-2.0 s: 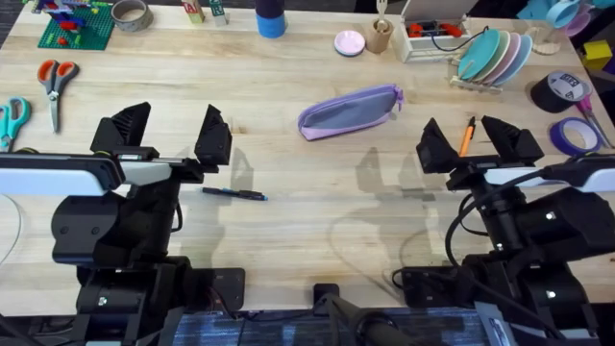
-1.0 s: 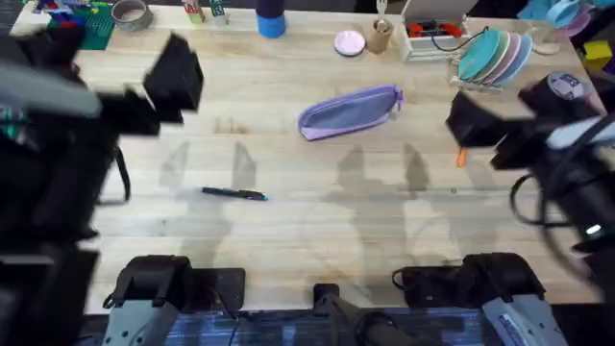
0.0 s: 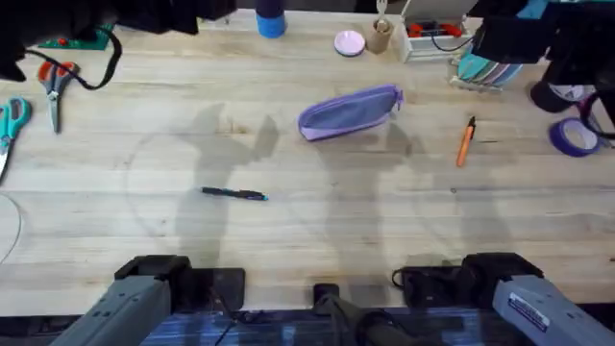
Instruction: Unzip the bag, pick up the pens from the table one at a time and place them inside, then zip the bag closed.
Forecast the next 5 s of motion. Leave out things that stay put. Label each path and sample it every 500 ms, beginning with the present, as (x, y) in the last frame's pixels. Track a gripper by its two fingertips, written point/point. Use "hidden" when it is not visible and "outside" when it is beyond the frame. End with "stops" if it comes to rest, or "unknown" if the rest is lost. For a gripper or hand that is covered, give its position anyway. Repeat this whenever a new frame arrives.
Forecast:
robot's left gripper: outside (211, 10)/(265, 24) (267, 42)/(303, 96) (262, 41)/(297, 96) (272, 55)/(301, 96) (291, 79)/(313, 109) (309, 85)/(328, 113) (312, 93)/(328, 117) (322, 105)/(322, 105) stops
robot's right gripper: (484, 35)/(548, 37) (484, 34)/(548, 36) (486, 27)/(551, 29) (486, 26)/(552, 29) (488, 21)/(554, 24) (488, 21)/(554, 24) (488, 22)/(554, 24) (488, 21)/(554, 24) (488, 21)/(554, 24) (438, 78)/(488, 76) (419, 99)/(462, 89)

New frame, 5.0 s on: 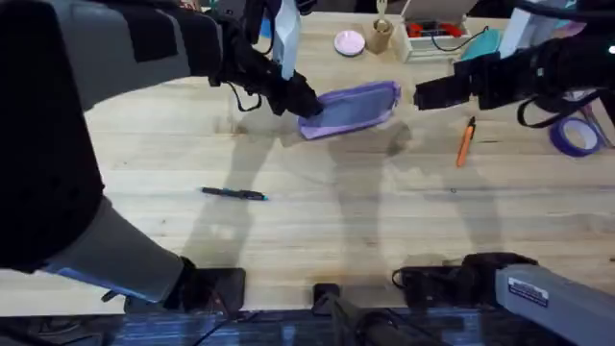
robot's right gripper: (419, 99)/(462, 89) (419, 99)/(463, 89) (417, 101)/(459, 91) (405, 98)/(444, 90) (386, 99)/(422, 90) (381, 102)/(415, 93) (383, 97)/(410, 90) (392, 94)/(399, 92) (396, 92)/(396, 92) (401, 83)/(401, 83) (421, 72)/(421, 72)

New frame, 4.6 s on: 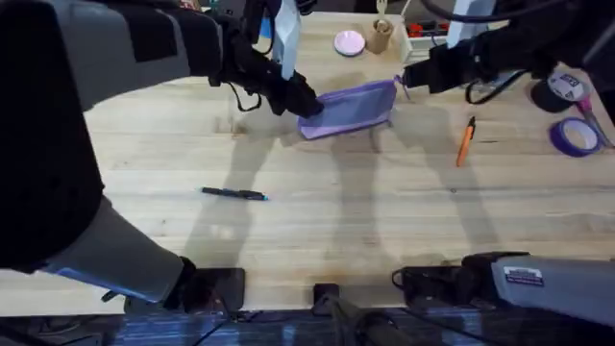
robot's right gripper: (407, 80)/(407, 80) (423, 69)/(423, 69) (402, 74)/(444, 65) (429, 69)/(480, 48) (489, 53)/(531, 39) (477, 68)/(502, 55) (477, 74)/(505, 59) (462, 78)/(490, 58) (430, 96)/(450, 71) (399, 97)/(414, 67) (390, 99)/(403, 71)

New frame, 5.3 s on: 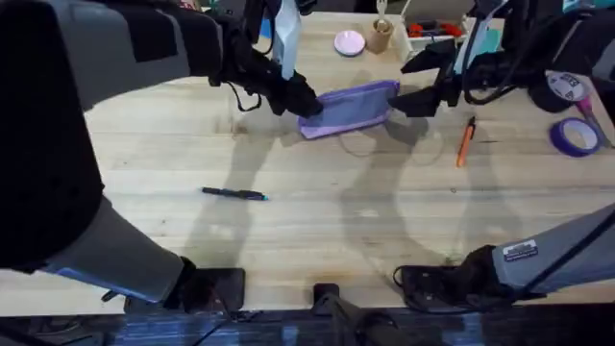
robot's left gripper: (322, 105)/(322, 105) (322, 105)/(322, 105) (322, 105)/(322, 105) (322, 104)/(322, 104) (321, 104)/(321, 104) (321, 104)/(321, 105) (321, 105)/(321, 105) (321, 106)/(321, 106) (321, 105)/(321, 105) (321, 104)/(322, 106) (312, 92)/(330, 119)
robot's right gripper: (390, 99)/(402, 71) (386, 100)/(398, 73) (384, 101)/(393, 79) (396, 86)/(396, 86) (398, 76)/(398, 76) (393, 70)/(393, 70) (358, 78)/(358, 78) (323, 94)/(323, 94) (322, 114)/(323, 75) (361, 78)/(371, 33) (361, 87)/(371, 45)

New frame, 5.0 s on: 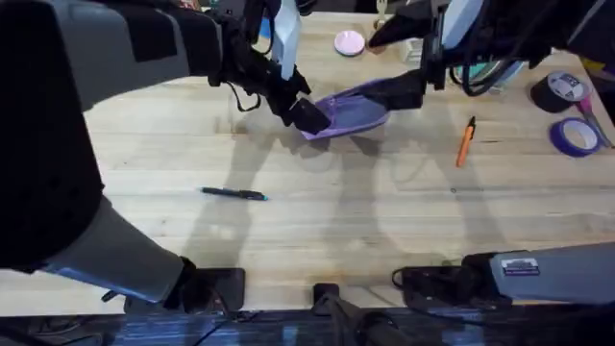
robot's left gripper: (312, 92)/(330, 119) (308, 85)/(328, 108) (297, 78)/(310, 105) (284, 42)/(297, 88) (279, 46)/(292, 92) stops
robot's right gripper: (361, 87)/(371, 45) (369, 83)/(387, 50) (367, 74)/(388, 30) (380, 71)/(399, 25) (374, 63)/(386, 11) (371, 49)/(368, 6) (372, 54)/(372, 54) (364, 75)/(364, 75) (360, 87)/(360, 87) (353, 104)/(353, 104) (354, 111)/(349, 96)

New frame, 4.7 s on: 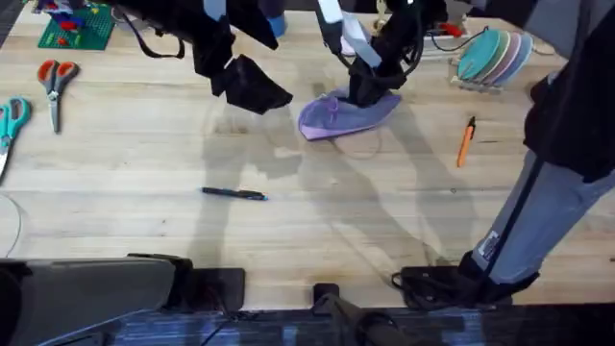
robot's right gripper: (352, 103)/(352, 103) (357, 120)/(345, 85) (357, 120)/(345, 85) (358, 120)/(346, 86) (385, 74)/(398, 28) (441, 38)/(478, 0) (499, 43)/(557, 47) (502, 57)/(562, 67) (497, 73)/(556, 87) (468, 108)/(517, 127) (454, 123)/(498, 143)

